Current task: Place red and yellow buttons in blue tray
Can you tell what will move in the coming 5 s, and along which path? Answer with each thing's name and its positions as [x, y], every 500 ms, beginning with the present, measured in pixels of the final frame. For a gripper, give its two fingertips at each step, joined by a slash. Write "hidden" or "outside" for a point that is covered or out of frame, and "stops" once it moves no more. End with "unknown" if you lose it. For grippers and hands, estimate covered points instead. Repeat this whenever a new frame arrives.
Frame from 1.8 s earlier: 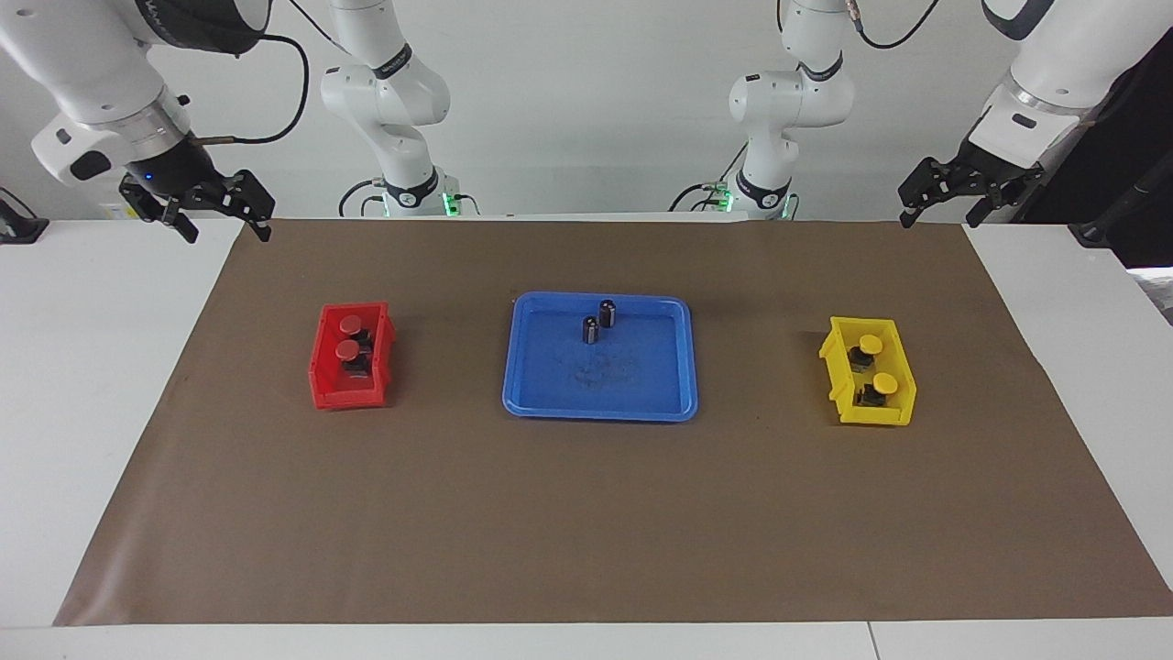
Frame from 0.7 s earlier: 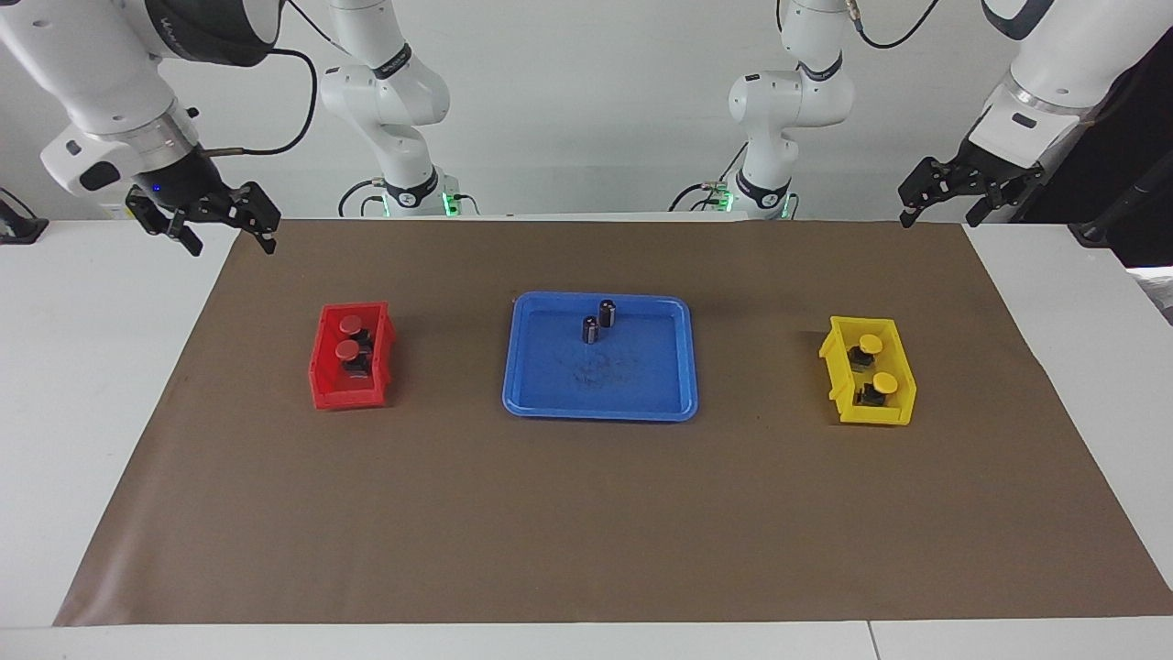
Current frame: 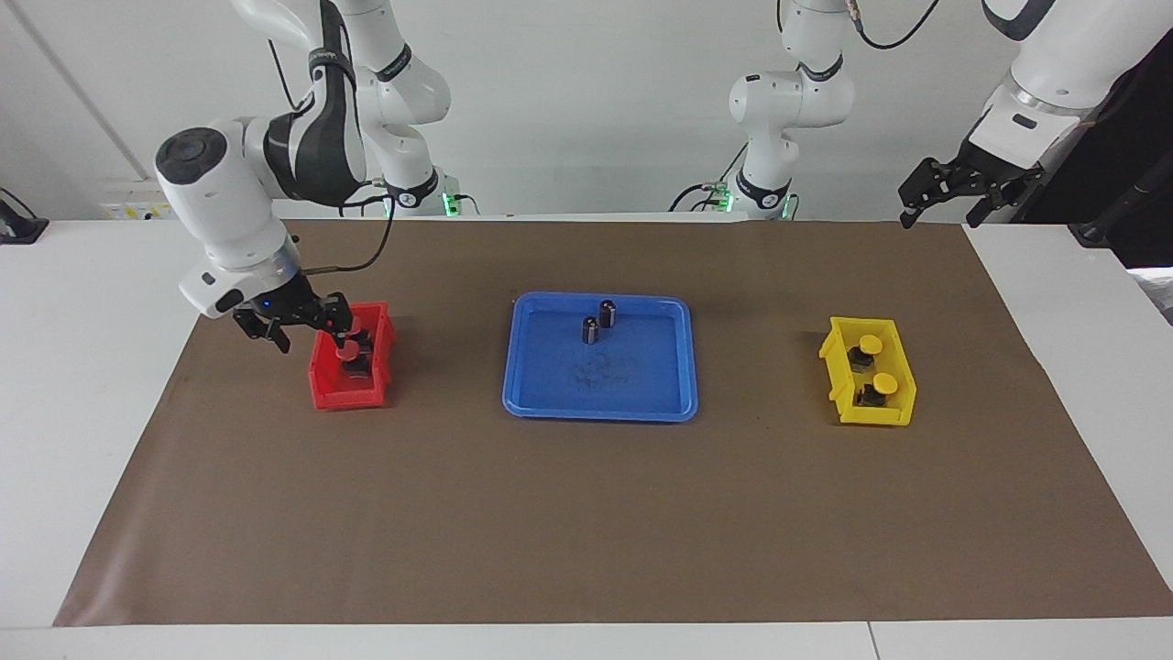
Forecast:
red push button: [352, 358] [352, 358] [352, 358] [352, 358] [348, 357] [343, 355] [353, 339] [474, 353] [584, 364] stops
robot's left gripper: [911, 222]/[972, 221] [911, 222]/[972, 221] [911, 222]/[972, 221] [910, 222]/[972, 220] [908, 223]/[970, 222] [910, 227]/[970, 225] [893, 274]/[948, 273] [886, 345]/[927, 343] [876, 376]/[914, 374] [865, 384]/[902, 382] [874, 387]/[896, 386]
robot's right gripper: [288, 349]/[339, 345] [319, 365]/[359, 362] [326, 363]/[363, 360] [328, 361]/[363, 358] [333, 358]/[361, 356] [323, 354]/[347, 352] [334, 336]/[361, 332] [524, 347]/[549, 348] [572, 363]/[595, 365] [578, 366]/[601, 367] [547, 367]/[592, 371]

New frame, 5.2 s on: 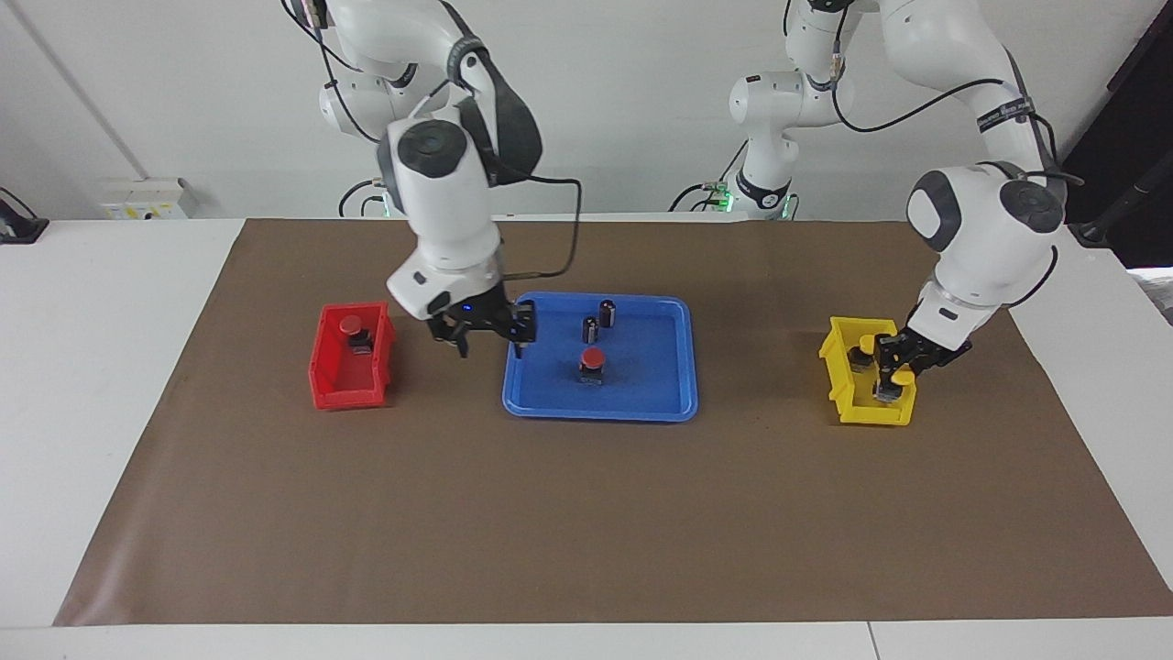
red push button: [356, 334] [356, 334] [356, 334] [356, 334] [355, 334] [340, 330] [391, 335] [509, 348] [540, 363] stops
yellow push button: [893, 385] [838, 373] [704, 361] [643, 365] stops
robot's left gripper: [884, 381]/[906, 380] [830, 366]/[855, 366] [682, 360]/[704, 357] [633, 363]/[653, 358] [627, 364]/[651, 358] [655, 351]/[703, 336] [793, 281]/[852, 280] [874, 239]/[935, 241] [882, 268]/[941, 268] [878, 331]/[919, 330] [868, 344]/[901, 343]
robot's right gripper: [489, 358]/[538, 360] [318, 320]/[367, 315] [327, 326]/[367, 320] [329, 335]/[366, 329] [334, 333]/[367, 328] [338, 332]/[359, 328] [337, 328]/[364, 324] [512, 344]/[536, 343] [527, 361]/[550, 362] stops

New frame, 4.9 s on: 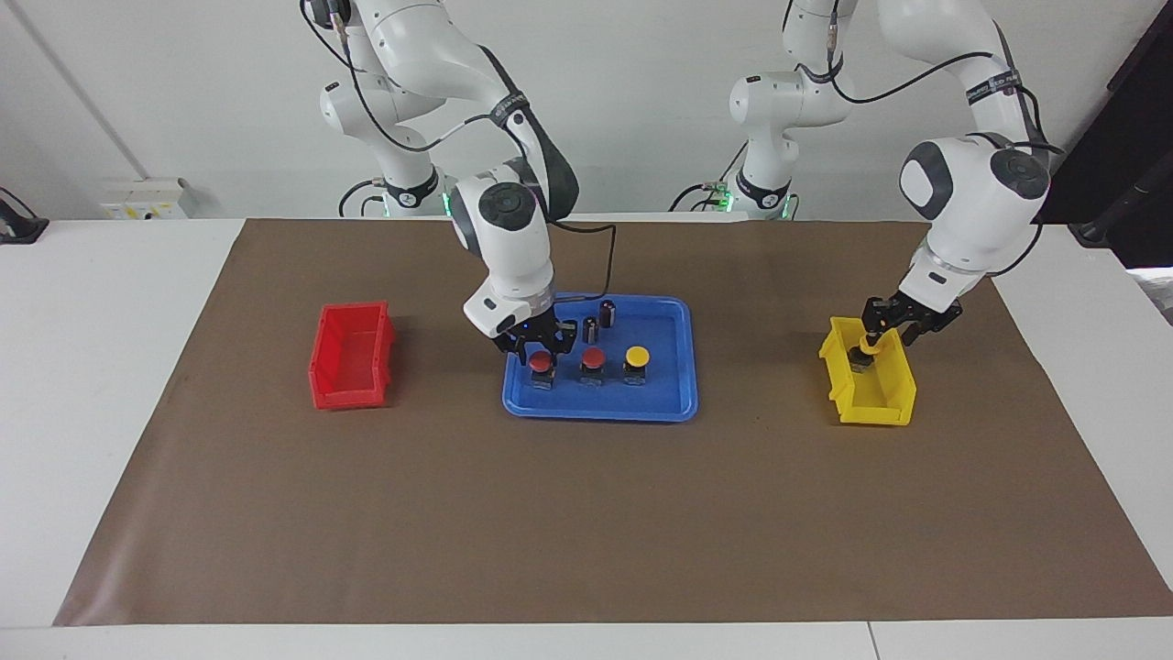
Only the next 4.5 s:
yellow push button: [865, 352] [865, 352] [874, 347] [813, 337] [733, 338] [686, 348] [674, 359] stops
robot's left gripper: [872, 343]/[905, 342] [861, 346]/[893, 346] [864, 348]/[885, 348] [846, 322]/[870, 320] [696, 334]/[719, 331] [666, 347]/[688, 344] [666, 357]/[688, 354] [658, 359]/[699, 354] [700, 322]/[753, 315] [831, 245]/[891, 249]
robot's right gripper: [524, 363]/[553, 363] [444, 356]/[502, 361] [302, 270]/[366, 278] [205, 235]/[272, 240] [206, 236]/[273, 240] [210, 236]/[277, 240] [221, 237]/[288, 240] stops

